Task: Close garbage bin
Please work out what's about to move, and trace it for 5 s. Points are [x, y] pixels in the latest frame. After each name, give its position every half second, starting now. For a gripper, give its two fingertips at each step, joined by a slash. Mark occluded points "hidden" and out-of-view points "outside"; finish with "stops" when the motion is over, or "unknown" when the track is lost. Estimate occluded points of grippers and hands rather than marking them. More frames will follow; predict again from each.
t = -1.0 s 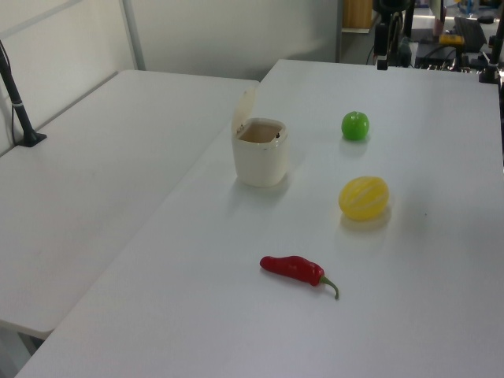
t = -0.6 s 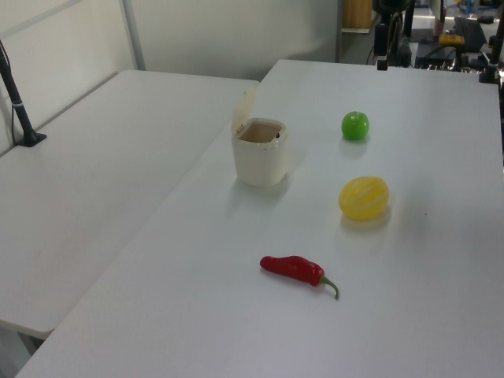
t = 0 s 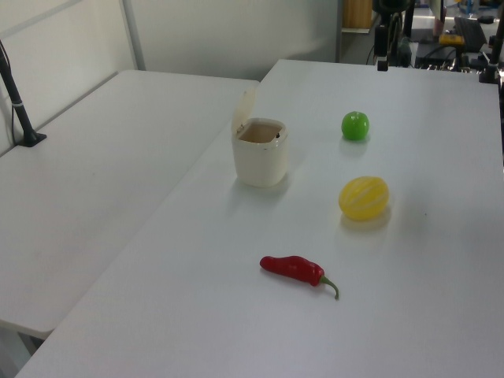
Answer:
gripper: [392, 54]/[382, 70] [387, 67]/[386, 68] [379, 70]/[379, 70] [337, 76]/[337, 76] [298, 71]/[298, 71] [271, 66]/[271, 66] [251, 78]/[251, 78] [243, 79]/[243, 79] [243, 84]/[243, 84] [240, 88]/[240, 88] [248, 99]/[248, 99]

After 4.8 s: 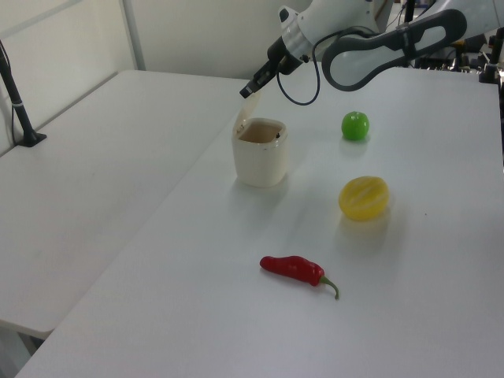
white garbage bin lid: [247, 113] [252, 119] [256, 125] [259, 129] stops
gripper: [243, 94]/[243, 94] [257, 106]/[257, 106] [265, 117]/[265, 117] [269, 127]/[269, 127] [270, 131]/[270, 131] [270, 132]/[270, 132] [270, 132]/[270, 133] [276, 121]/[276, 121] [320, 100]/[320, 100] [373, 82]/[372, 83] [388, 58]/[380, 69]

